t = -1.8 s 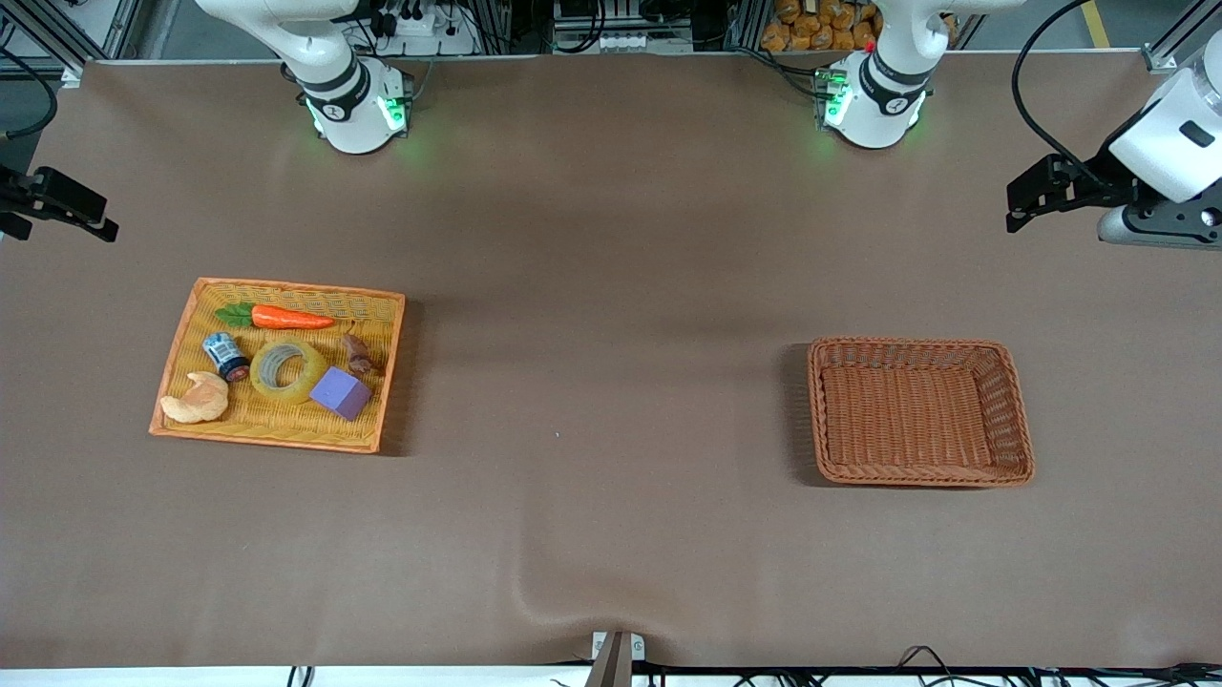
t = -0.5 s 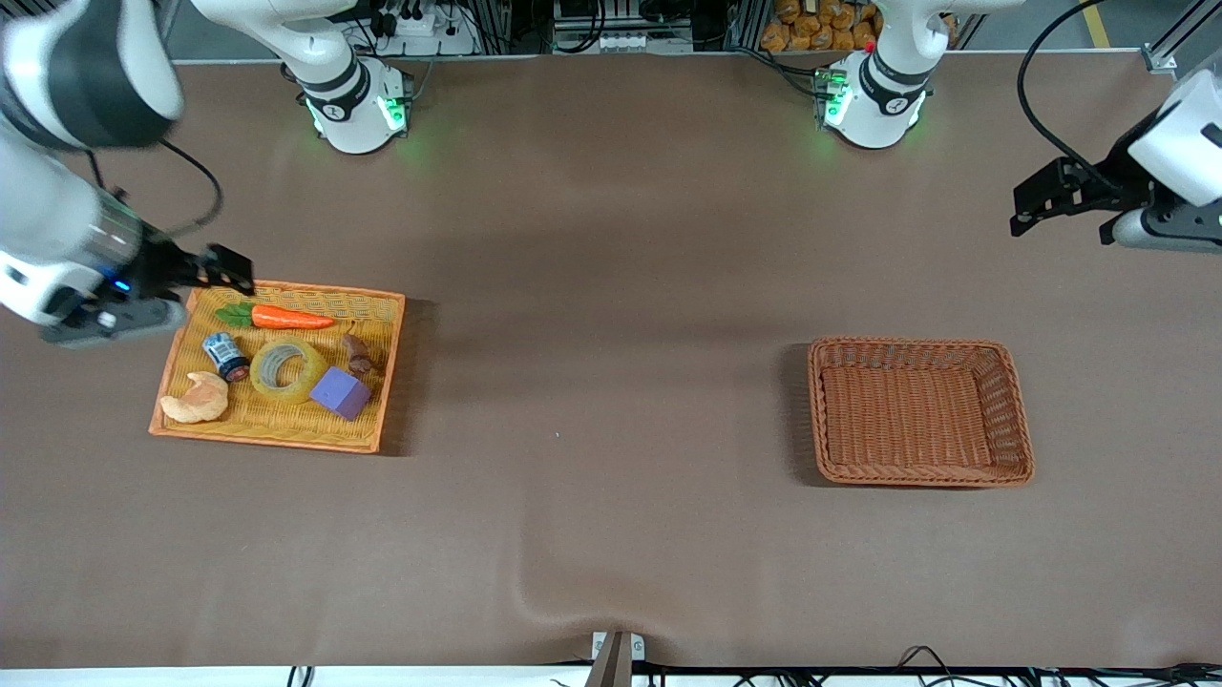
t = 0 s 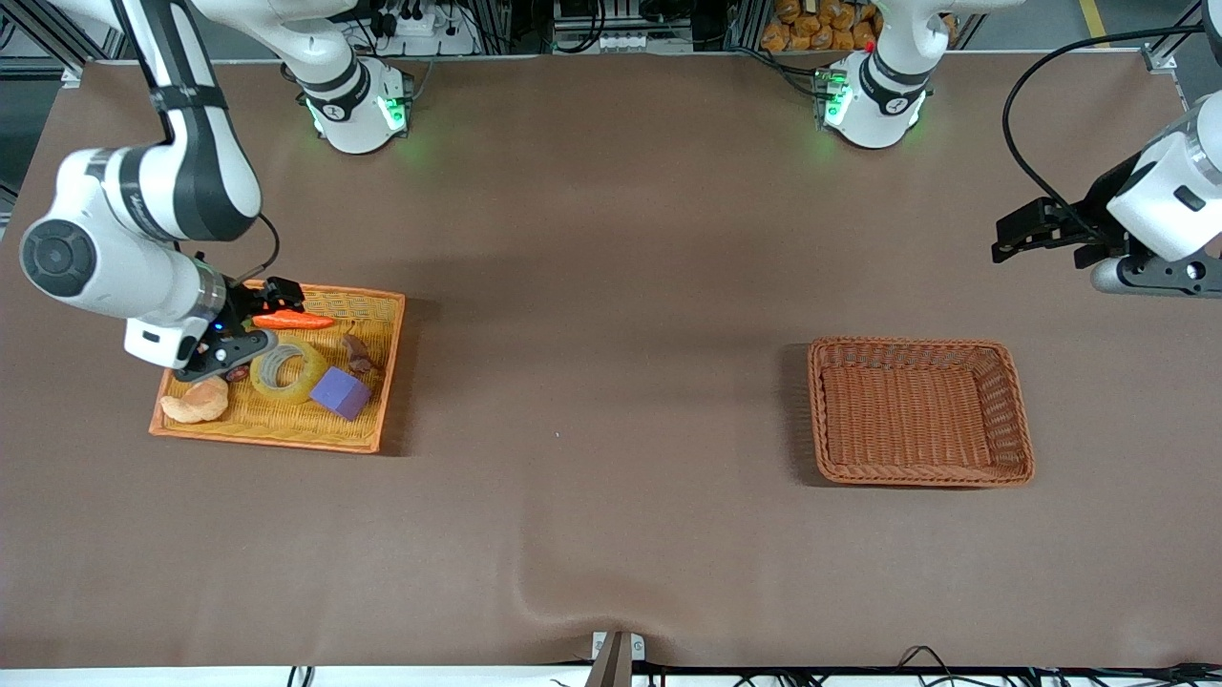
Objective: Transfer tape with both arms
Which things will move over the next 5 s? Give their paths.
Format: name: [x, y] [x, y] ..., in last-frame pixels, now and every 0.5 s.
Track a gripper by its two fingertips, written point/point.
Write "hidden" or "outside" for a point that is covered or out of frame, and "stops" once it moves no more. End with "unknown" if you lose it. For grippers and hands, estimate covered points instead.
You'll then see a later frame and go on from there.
yellow tape roll: [288, 370] [288, 370] [288, 370] [288, 370] [260, 364] [302, 352] [401, 324] [527, 318] [598, 324] [635, 327] [658, 324]
robot's left gripper: [997, 256]/[1073, 261] [966, 288]/[1036, 292] [957, 311]/[1024, 314] stops
robot's right gripper: [241, 330]/[295, 306] [263, 361]/[306, 329] [268, 365]/[308, 332] [295, 355]/[318, 334] [286, 350]/[295, 341] [292, 336]/[303, 327] [408, 307]/[421, 300] [565, 290]/[579, 287] [649, 318]/[662, 318] [679, 327]/[691, 327] [671, 329]/[700, 331]

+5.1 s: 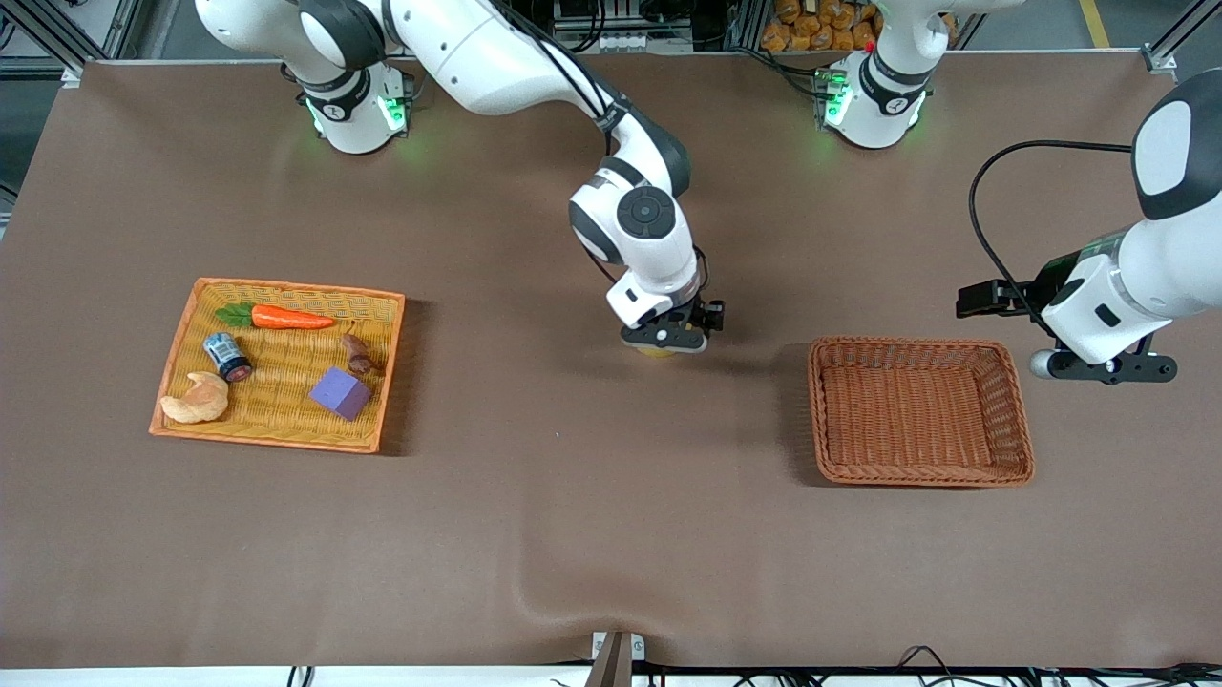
yellow tape roll: [659, 322] [659, 322] [659, 322] [659, 322] [659, 322] [659, 322] [659, 322] [659, 322] [659, 322] [674, 330] [749, 365]
robot's left gripper: [961, 311]/[1029, 314] [985, 328]/[1045, 324] [992, 363]/[1038, 352] [886, 404]/[933, 390] [690, 328]/[744, 320] [664, 299]/[714, 295] [664, 318]/[713, 313] [653, 322]/[700, 316] [667, 326]/[689, 323] [675, 335]/[688, 333] [780, 362]/[794, 357]
robot's right gripper: [667, 331]/[704, 334] [546, 361]/[603, 368] [347, 360]/[406, 353] [169, 308]/[238, 294] [63, 256]/[137, 248] [37, 246]/[113, 248] [11, 244]/[92, 246] [9, 244]/[92, 246] [5, 237]/[89, 235] stops

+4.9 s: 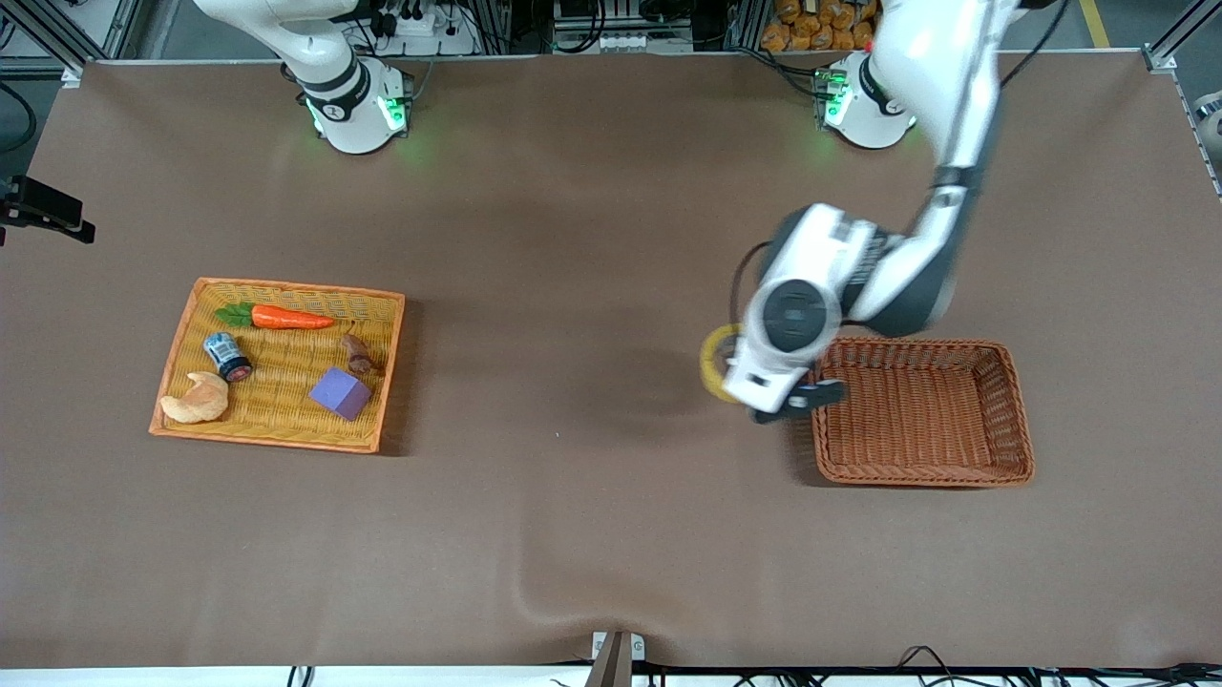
yellow tape roll: [735, 363] [868, 386] [906, 395] [909, 398] stops
robot's left gripper: [762, 359]/[777, 355] [906, 387]/[921, 382] [955, 386]/[970, 380] [930, 392]/[945, 388] [922, 400]/[961, 388] [928, 415]/[987, 396] [960, 386]/[1031, 378] [991, 299]/[1073, 307] [989, 265]/[1070, 275] [993, 253]/[1074, 261] [995, 243]/[1078, 250]

